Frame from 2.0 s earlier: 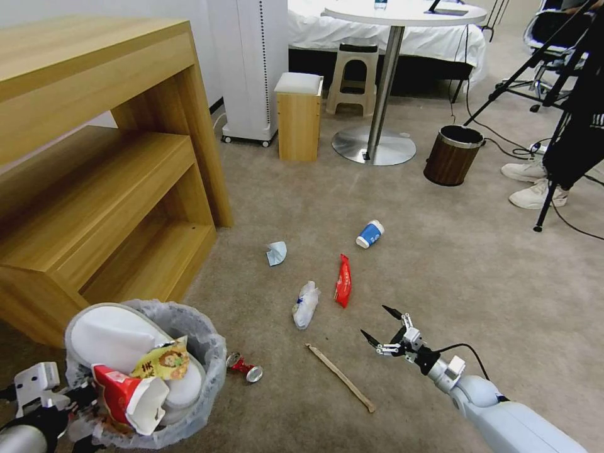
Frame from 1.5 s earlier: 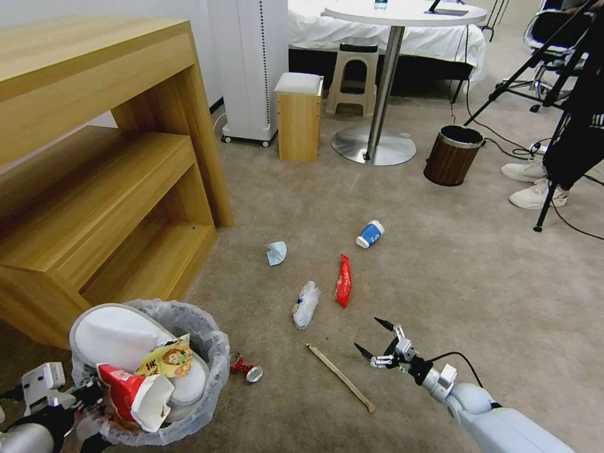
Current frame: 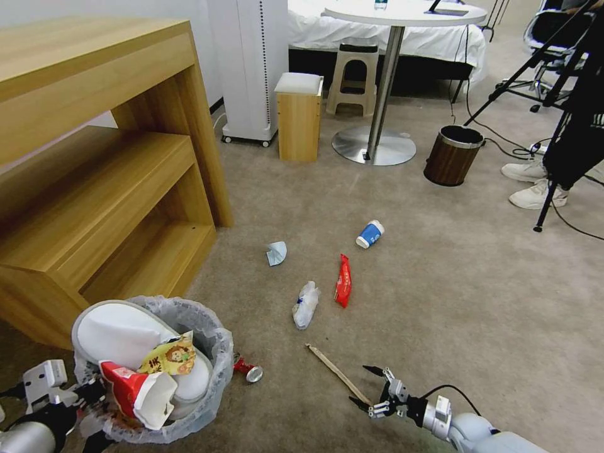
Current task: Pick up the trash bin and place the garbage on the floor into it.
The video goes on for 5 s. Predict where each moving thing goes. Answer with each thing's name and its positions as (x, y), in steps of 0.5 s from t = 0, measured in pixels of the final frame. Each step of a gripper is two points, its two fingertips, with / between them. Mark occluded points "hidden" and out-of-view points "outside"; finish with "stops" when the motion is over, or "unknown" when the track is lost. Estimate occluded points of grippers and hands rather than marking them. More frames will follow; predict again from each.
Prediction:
trash bin with plastic liner: (155, 371) (150, 369) (148, 367) (150, 365) (152, 367) (152, 365) (153, 364) (155, 362) (157, 361) (159, 360) (161, 359)
robot's left gripper: (111, 369)/(111, 369) (107, 368)/(107, 368) (105, 367)/(106, 367) (107, 365)/(107, 365) (111, 366)/(111, 366) (110, 365)/(110, 365) (110, 364)/(111, 364) (112, 362)/(112, 362) (114, 361)/(114, 360) (116, 359)/(116, 359) (119, 358)/(119, 358)
robot's right gripper: (365, 367)/(351, 399) (356, 372)/(343, 403) (354, 374)/(340, 404) (360, 376)/(345, 404) (363, 377)/(347, 404) (362, 379)/(347, 405) (359, 385)/(349, 402) (358, 387)/(350, 401) (357, 391)/(353, 398) (359, 391)/(356, 396) (367, 383)/(365, 386)

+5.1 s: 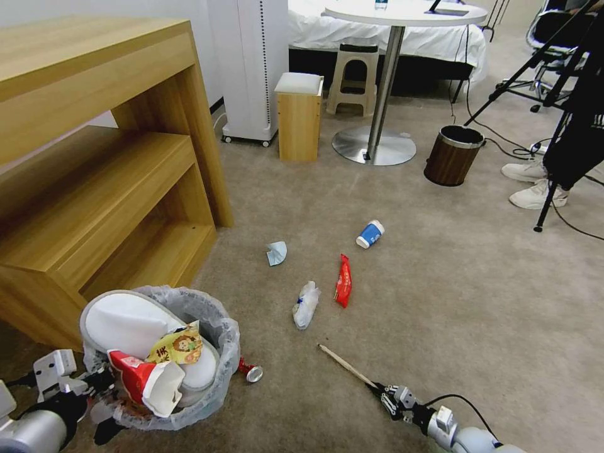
trash bin with plastic liner: (161, 359) (162, 360) (179, 368) (196, 371) (212, 367) (220, 357) (223, 349) (223, 341) (220, 328) (216, 323) (217, 319)
wooden stick: (352, 371) (354, 363) (359, 341) (363, 301) (349, 255) (310, 225) (252, 221) (206, 231) (176, 256) (172, 284) (179, 299)
robot's left gripper: (119, 358)/(120, 358) (120, 360)/(120, 360) (134, 364)/(134, 363) (156, 365)/(156, 365) (175, 361)/(175, 361) (180, 350)/(181, 350) (184, 342)/(185, 342) (187, 336)/(187, 336) (184, 325)/(184, 325) (182, 321)/(182, 320) (181, 316)/(181, 316)
robot's right gripper: (368, 383)/(367, 385) (370, 380)/(370, 380) (374, 361)/(373, 362) (380, 318)/(380, 318) (375, 273)/(375, 273) (335, 251)/(335, 252) (276, 256)/(276, 256) (237, 259)/(237, 259) (215, 287)/(215, 287) (211, 312)/(211, 312) (217, 325)/(217, 325)

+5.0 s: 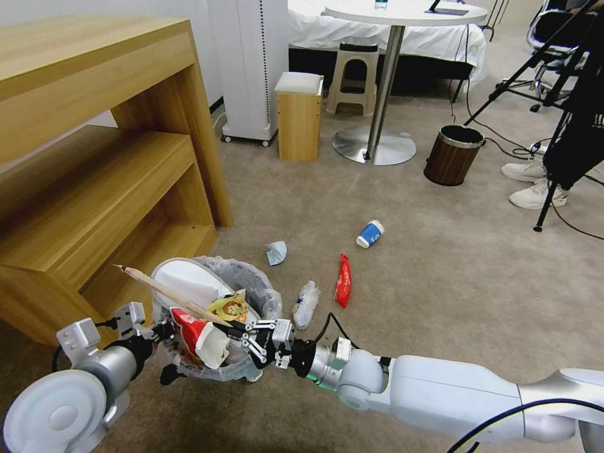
trash bin with plastic liner: (217, 319) (222, 323) (224, 325) (221, 327) (217, 332) (216, 333) (206, 335) (181, 346) (143, 353) (138, 366) (145, 369)
wooden stick: (179, 299) (189, 312) (195, 317) (196, 322) (196, 329) (198, 331) (187, 332) (159, 344) (117, 352) (113, 366) (119, 368)
robot's left gripper: (181, 316)/(181, 316) (186, 317)/(186, 317) (186, 318)/(186, 318) (181, 322)/(181, 322) (182, 330)/(182, 330) (182, 332)/(182, 332) (172, 331)/(172, 331) (140, 348)/(140, 348) (97, 354)/(97, 354) (92, 372)/(92, 372) (101, 375)/(102, 375)
robot's right gripper: (217, 325)/(217, 325) (221, 325)/(217, 331) (229, 312)/(214, 346) (239, 296)/(219, 339) (245, 282)/(223, 322) (245, 262)/(221, 299) (311, 223)/(286, 250) (382, 214)/(355, 234) (373, 226)/(347, 246) (363, 251)/(339, 273) (358, 268)/(334, 293)

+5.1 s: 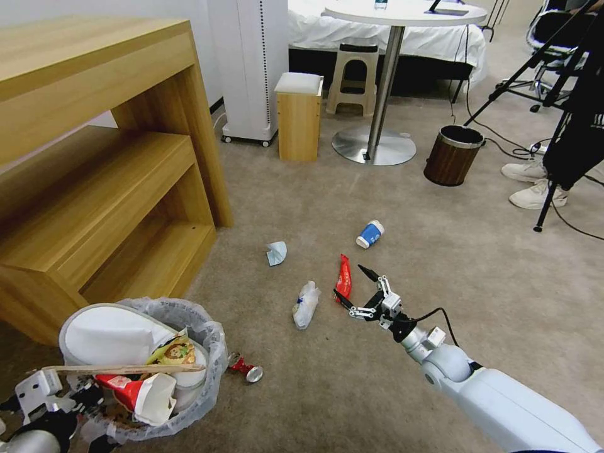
trash bin with plastic liner: (146, 370) (144, 367) (141, 366) (135, 369) (129, 375) (128, 376) (128, 377) (128, 378) (126, 380) stops
wooden stick: (121, 369) (120, 366) (117, 363) (110, 367) (102, 373) (102, 374) (104, 375) (103, 376) (101, 378) stops
robot's left gripper: (103, 374)/(103, 374) (97, 374)/(98, 374) (98, 367)/(98, 367) (87, 376)/(87, 376) (82, 381)/(82, 381) (82, 381)/(83, 380) (85, 382)/(86, 382) (85, 384)/(85, 384) (82, 387)/(82, 387) (77, 389)/(77, 389) (77, 390)/(77, 390)
robot's right gripper: (360, 267)/(335, 292) (345, 288)/(324, 315) (331, 321)/(314, 350) (313, 338)/(298, 372) (296, 349)/(283, 383) (289, 348)/(275, 380) (279, 355)/(266, 387) (278, 360)/(264, 390) (280, 363)/(268, 390) (275, 360)/(264, 383) (270, 353)/(258, 381)

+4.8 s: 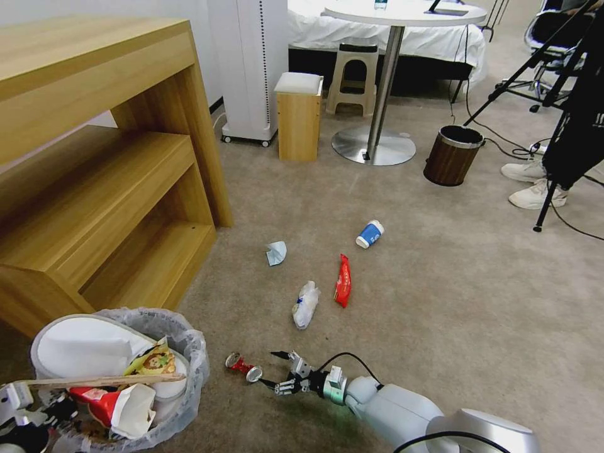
trash bin with plastic liner: (124, 382) (123, 381) (123, 380) (123, 380) (123, 380) (126, 378) (140, 374) (171, 367) (196, 353) (208, 346) (216, 340)
wooden stick: (98, 380) (98, 380) (98, 378) (98, 378) (98, 378) (101, 377) (118, 373) (149, 364) (171, 349) (183, 341) (192, 335)
crushed red can: (244, 367) (244, 367) (244, 367) (244, 367) (245, 365) (247, 362) (263, 348) (293, 320) (318, 291) (311, 266) (295, 248)
robot's left gripper: (78, 390)/(78, 389) (77, 389)/(77, 389) (78, 388)/(78, 388) (77, 388)/(78, 388) (78, 388)/(79, 388) (82, 386)/(83, 386) (94, 381)/(94, 380) (128, 369)/(129, 369) (154, 346)/(155, 346) (173, 327)/(173, 327) (175, 332)/(175, 332)
robot's right gripper: (273, 354)/(261, 381) (267, 355)/(255, 383) (261, 362)/(248, 392) (259, 363)/(246, 392) (253, 367)/(247, 379) (254, 369)/(250, 377) (265, 357)/(262, 364) (303, 328)/(299, 335) (325, 299)/(321, 306) (321, 270)/(317, 277) (310, 259)/(304, 266)

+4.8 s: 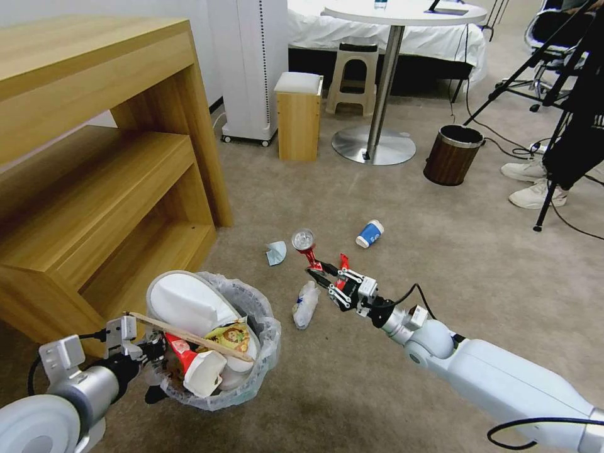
trash bin with plastic liner: (215, 342) (217, 338) (216, 332) (215, 325) (214, 320) (214, 322) (215, 324) (215, 328) (216, 331) (211, 328) (207, 324)
wooden stick: (191, 337) (193, 333) (193, 327) (193, 321) (193, 316) (191, 316) (190, 317) (192, 323) (193, 329) (188, 325) (183, 322)
crushed red can: (308, 252) (275, 241) (251, 254) (228, 274) (210, 293) (209, 309) (213, 317) (217, 323) (214, 325) (211, 322) (207, 318)
robot's left gripper: (174, 330)/(175, 330) (176, 327)/(176, 327) (182, 319)/(182, 319) (182, 313)/(182, 313) (180, 310)/(180, 310) (180, 309)/(180, 309) (182, 312)/(182, 312) (180, 318)/(180, 318) (179, 322)/(179, 322) (174, 319)/(175, 319) (168, 314)/(168, 314)
robot's right gripper: (316, 266)/(311, 273) (290, 252)/(285, 261) (245, 263)/(240, 274) (226, 283)/(222, 295) (224, 305)/(221, 317) (222, 320)/(219, 333) (226, 308)/(218, 348) (226, 293)/(212, 348) (234, 248)/(213, 297) (311, 193)/(281, 224) (406, 180)/(367, 193)

